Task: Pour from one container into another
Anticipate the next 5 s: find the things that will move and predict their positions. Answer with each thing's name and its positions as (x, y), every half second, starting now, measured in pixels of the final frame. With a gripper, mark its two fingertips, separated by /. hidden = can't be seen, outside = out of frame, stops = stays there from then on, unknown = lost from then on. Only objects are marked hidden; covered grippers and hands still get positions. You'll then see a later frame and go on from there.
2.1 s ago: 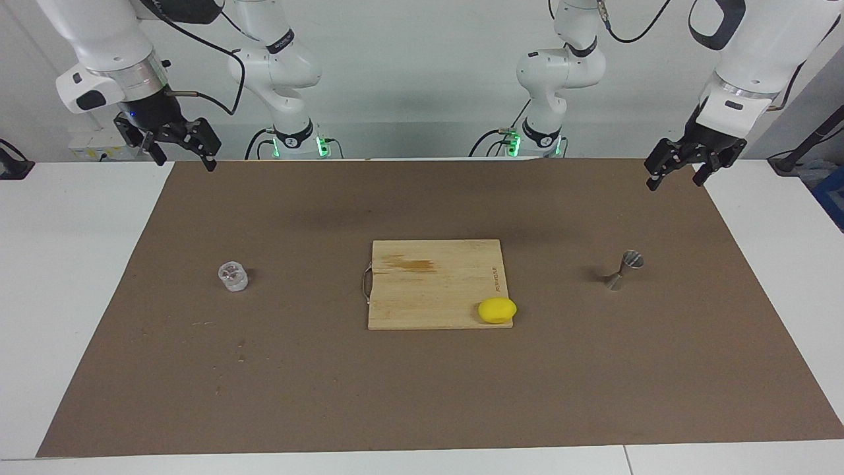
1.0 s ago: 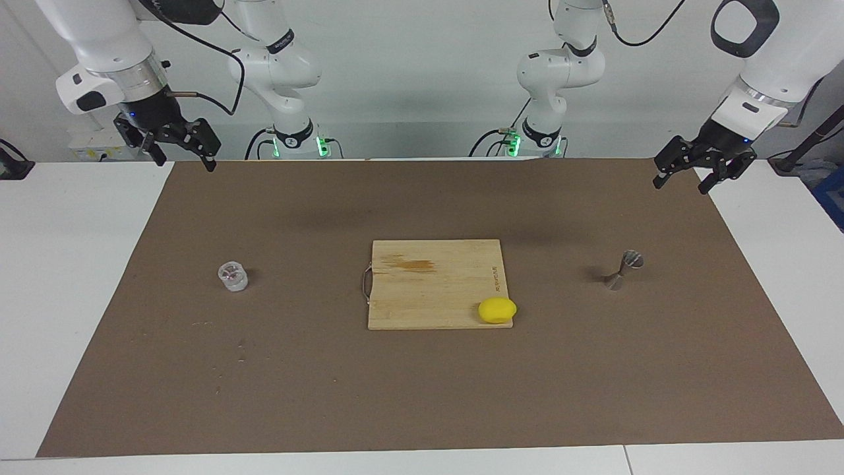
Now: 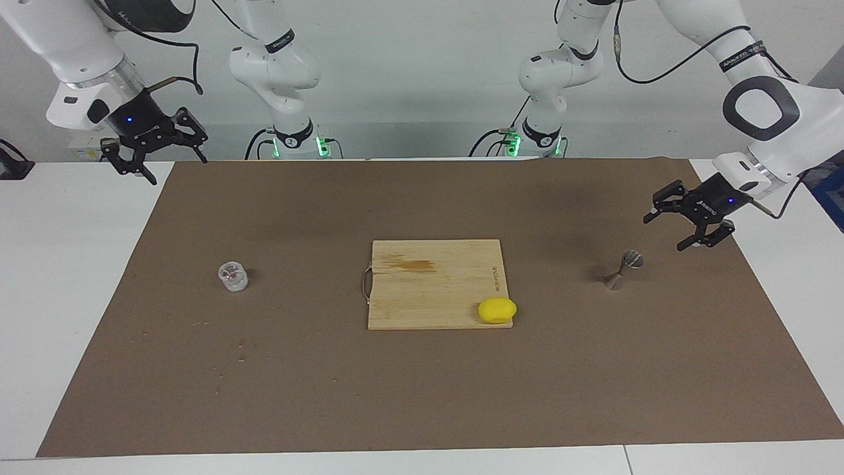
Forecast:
robot's left gripper: (647, 222)/(678, 248) (641, 232)/(665, 265) (636, 214)/(652, 252) (636, 218)/(653, 254) (634, 233)/(652, 267) (630, 239)/(649, 272) (622, 239)/(640, 271) stops
robot's right gripper: (157, 181)/(203, 161) (162, 206)/(196, 176) (178, 250)/(203, 218) (194, 271)/(210, 238) (212, 284)/(223, 252) (212, 294)/(223, 262) (220, 297)/(231, 265) (227, 298)/(238, 266) stops

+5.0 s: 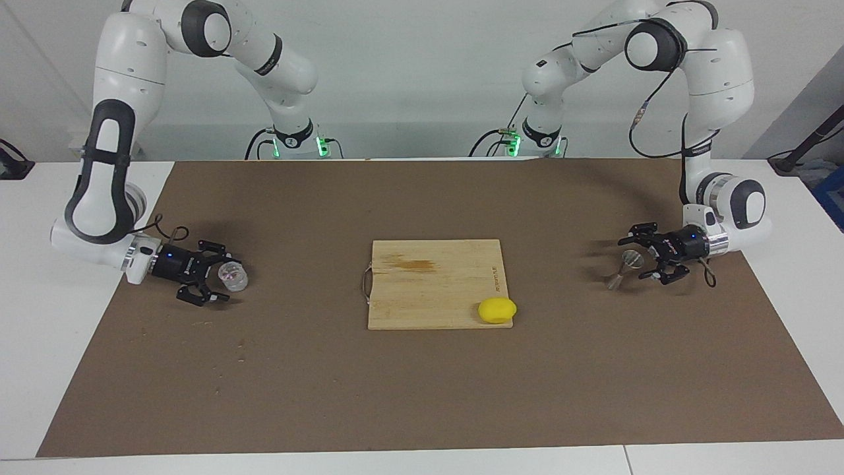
metal jigger: (625, 269) (625, 269) (625, 269) (625, 269) (625, 269) (621, 269) (615, 269) (597, 260) (566, 243) (524, 234) (483, 236)
robot's left gripper: (621, 244)/(641, 275) (619, 246)/(638, 275) (618, 246)/(636, 274) (618, 246)/(634, 273) (617, 249)/(630, 270) (616, 252)/(626, 268) (611, 251)/(621, 268) (594, 240)/(602, 258) (563, 218)/(567, 236) (518, 213)/(521, 231) (476, 217)/(480, 235)

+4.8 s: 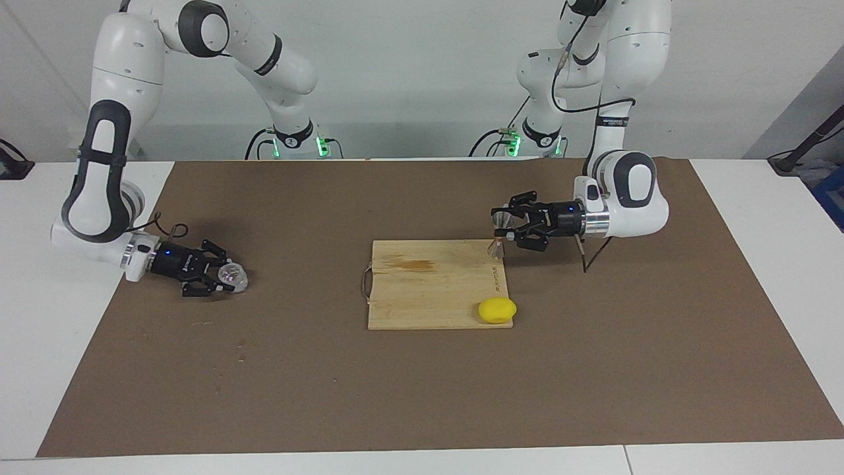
small clear glass: (232, 277) (231, 277) (230, 271) (251, 261) (287, 251) (313, 249) (336, 248) (355, 246) (366, 245) (385, 245) (403, 243)
metal jigger: (498, 234) (467, 239) (452, 244) (451, 255) (447, 261) stops
robot's left gripper: (493, 214)/(496, 233) (459, 220)/(463, 238) (443, 226)/(448, 244) (441, 236)/(447, 252) (434, 244)/(440, 260) (434, 246)/(440, 262) (434, 246)/(442, 264) (440, 242)/(454, 272) (466, 248)/(483, 278) (521, 246)/(540, 274) (574, 223)/(594, 248)
robot's right gripper: (235, 289)/(241, 272) (233, 289)/(239, 273) (233, 283)/(239, 266) (254, 274)/(259, 256) (293, 261)/(296, 243) (319, 263)/(321, 245) (343, 259)/(344, 240) (361, 257)/(362, 239) (371, 256)/(371, 238) (391, 257)/(392, 238) (408, 256)/(409, 238)

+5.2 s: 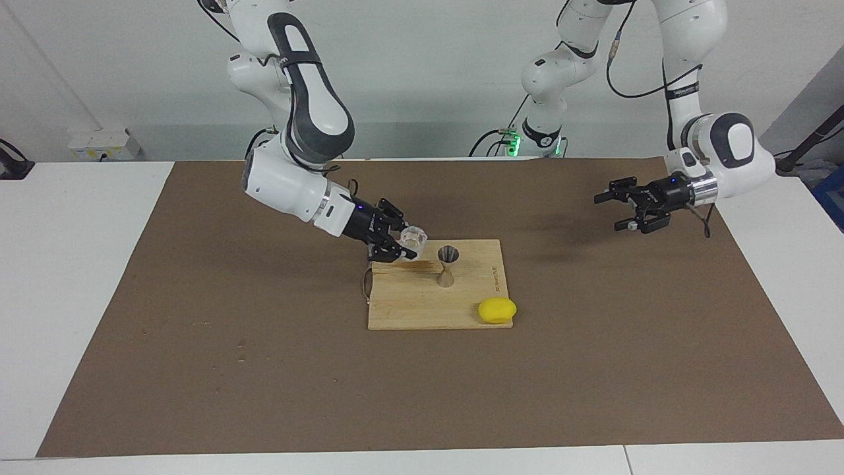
small clear glass: (411, 241) (420, 242) (423, 244) (425, 247) (428, 248) (430, 247) (431, 246) (432, 245) stops
robot's left gripper: (597, 202)/(616, 226) (627, 162)/(642, 186) (661, 166)/(678, 195) (664, 172)/(689, 203) (653, 169)/(690, 193) (660, 168)/(700, 184) (672, 166)/(708, 164) (677, 165)/(709, 158) (650, 175)/(686, 170) (645, 175)/(682, 171) (653, 184)/(692, 177)
robot's right gripper: (415, 255)/(417, 237) (422, 255)/(424, 236) (426, 257)/(428, 239) (428, 260)/(431, 241) (432, 261)/(435, 242) stops

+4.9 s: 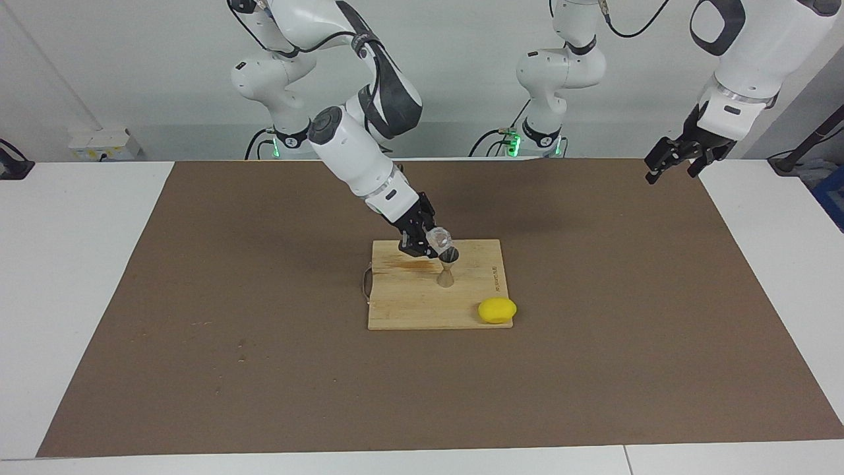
small clear glass: (438, 241) (437, 243) (439, 243) (441, 245) (441, 245) (442, 242) (441, 242) (440, 242) (439, 243) (406, 238) (334, 238)
robot's left gripper: (653, 181)/(691, 175) (658, 183)/(698, 177) (663, 193)/(703, 186) stops
robot's right gripper: (435, 255)/(439, 237) (434, 257)/(438, 239) (433, 257)/(438, 239) (437, 258)/(442, 240) (435, 260)/(440, 242) (437, 257)/(442, 239) (435, 257)/(440, 239) (434, 256)/(438, 239) (433, 257)/(437, 239) (407, 251)/(414, 231) (333, 252)/(343, 230)

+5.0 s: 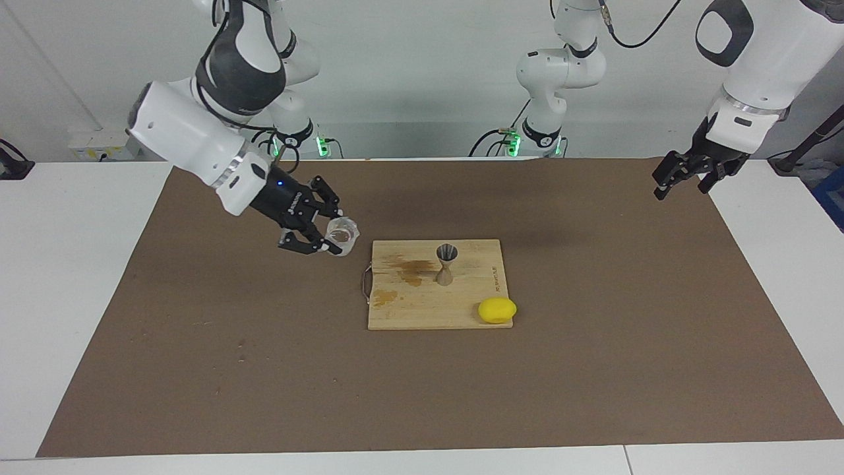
small clear glass: (340, 236) (260, 256) (227, 263) (227, 278) (230, 280) stops
robot's left gripper: (662, 196)/(702, 189) (662, 196)/(702, 189) (663, 197)/(703, 190) (666, 198)/(705, 190) (665, 197)/(705, 190) (654, 192)/(695, 186) (650, 193)/(691, 187) stops
robot's right gripper: (340, 250)/(349, 229) (261, 270)/(273, 250) (224, 275)/(236, 257) (228, 291)/(239, 275) (228, 292)/(238, 276) (235, 290)/(245, 275) (231, 293)/(246, 268) (228, 289)/(245, 259) (202, 279)/(229, 244) (208, 292)/(245, 262) (195, 277)/(238, 262)

